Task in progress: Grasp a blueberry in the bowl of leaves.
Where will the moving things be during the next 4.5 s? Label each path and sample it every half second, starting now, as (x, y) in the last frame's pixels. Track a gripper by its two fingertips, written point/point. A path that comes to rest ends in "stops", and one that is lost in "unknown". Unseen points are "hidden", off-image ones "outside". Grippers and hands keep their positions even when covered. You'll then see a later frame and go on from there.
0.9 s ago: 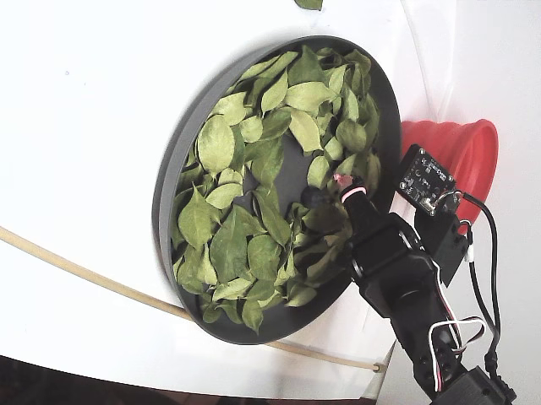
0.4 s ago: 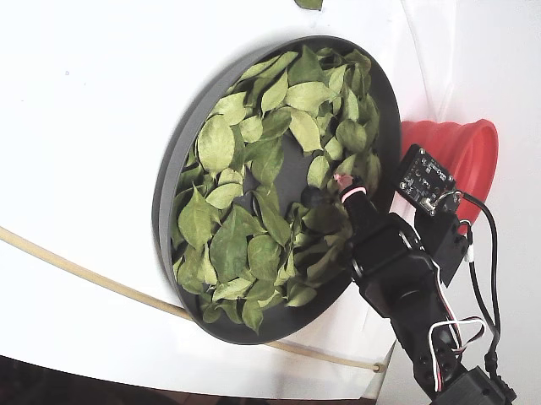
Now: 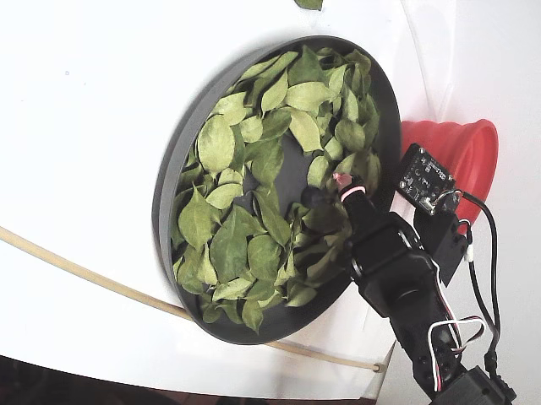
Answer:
small light green leaf: (318, 172) (309, 172) (301, 171) (303, 172) (305, 173) (307, 176) (310, 180) (310, 184) (309, 186) (321, 181)
black robot gripper: (336, 175)/(351, 181) (316, 177)/(338, 185) (296, 178)/(325, 189) (295, 179)/(323, 190) (295, 179)/(322, 190) (298, 179)/(321, 189) (299, 181)/(319, 189) (298, 187)/(315, 192) (297, 190)/(313, 194) (313, 184)/(328, 189)

